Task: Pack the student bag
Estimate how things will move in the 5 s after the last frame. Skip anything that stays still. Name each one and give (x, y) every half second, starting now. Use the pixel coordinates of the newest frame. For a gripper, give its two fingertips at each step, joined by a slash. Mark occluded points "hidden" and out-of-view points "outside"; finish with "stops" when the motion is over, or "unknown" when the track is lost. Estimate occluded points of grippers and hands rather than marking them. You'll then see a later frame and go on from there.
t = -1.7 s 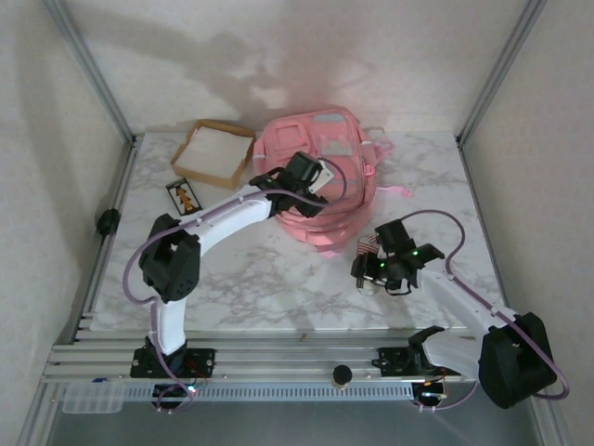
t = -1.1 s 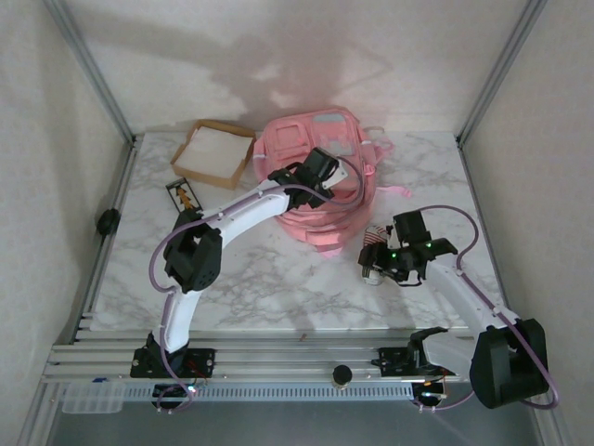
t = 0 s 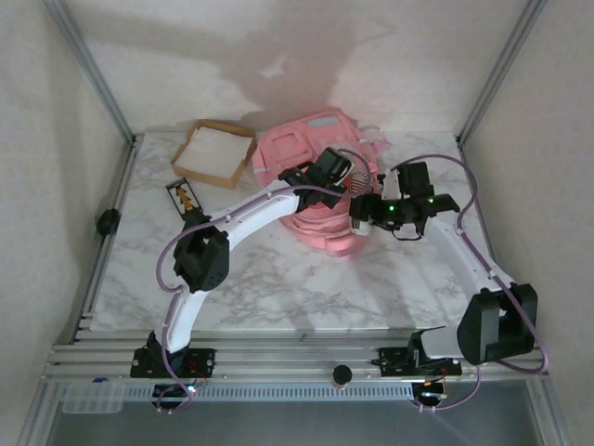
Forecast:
pink backpack: (316, 180) (321, 186) (326, 193) stops
robot's left gripper: (332, 185)/(333, 186) (345, 190)/(346, 190) (348, 190)/(349, 190) (348, 190)/(349, 190) (350, 193)/(359, 192) (326, 190)/(342, 187) (291, 211)/(306, 203) stops
robot's right gripper: (351, 213)/(366, 218) (354, 207)/(369, 215) (354, 201)/(367, 213) (345, 199)/(349, 205) (364, 191)/(371, 199) (364, 203)/(378, 209) (323, 234)/(340, 236) (318, 233)/(332, 235) (316, 231)/(323, 234) (318, 231)/(328, 236) (326, 233)/(328, 235)

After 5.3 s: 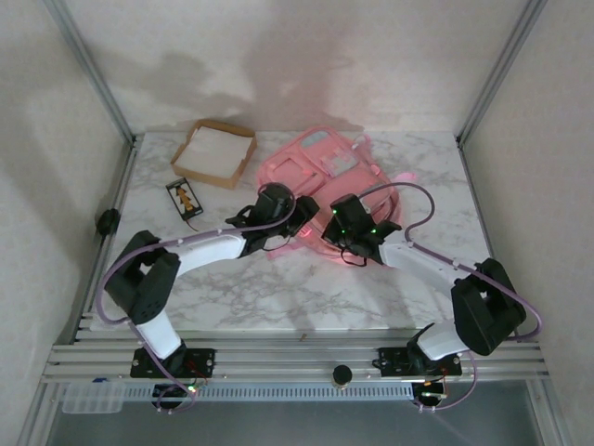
pink backpack: (329, 191) (329, 190) (318, 188) (307, 187) (298, 185) stops
robot's left gripper: (307, 218)/(317, 207) (323, 212)/(325, 210) (317, 209)/(318, 208) (294, 193)/(295, 193) (257, 189)/(266, 182) (263, 203)/(272, 193) (265, 202)/(273, 192) (272, 211)/(280, 199) (276, 212)/(281, 205) (274, 215)/(279, 209) (269, 215)/(275, 208)
robot's right gripper: (333, 233)/(333, 233) (335, 235)/(336, 235) (354, 233)/(355, 233) (351, 221)/(351, 221) (328, 235)/(334, 236) (286, 228)/(300, 228) (287, 224)/(292, 224) (290, 223)/(291, 223) (295, 223)/(296, 223) (308, 218)/(309, 218) (323, 214)/(324, 214)

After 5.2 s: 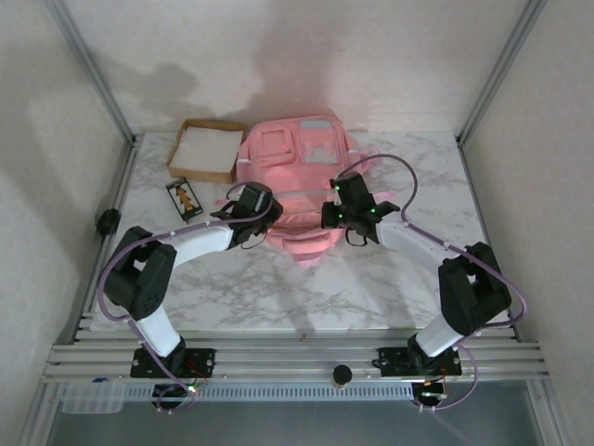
pink backpack: (299, 184) (299, 184) (299, 184) (297, 186) (291, 192) (290, 194) stops
robot's left gripper: (269, 215)/(276, 208) (283, 220)/(290, 206) (288, 213)/(290, 207) (281, 210)/(281, 209) (264, 212)/(264, 212) (259, 212)/(260, 212) (259, 209)/(259, 208) (258, 208)/(258, 208) (258, 207)/(258, 207) (253, 212)/(258, 203) (161, 212)/(191, 194)
robot's right gripper: (326, 214)/(326, 214) (323, 217)/(324, 217) (324, 219)/(324, 219) (327, 219)/(328, 219) (344, 215)/(345, 215) (318, 222)/(326, 219) (310, 233)/(318, 223) (312, 231)/(316, 225) (319, 225)/(319, 224) (327, 218)/(336, 208) (404, 207)/(436, 211)

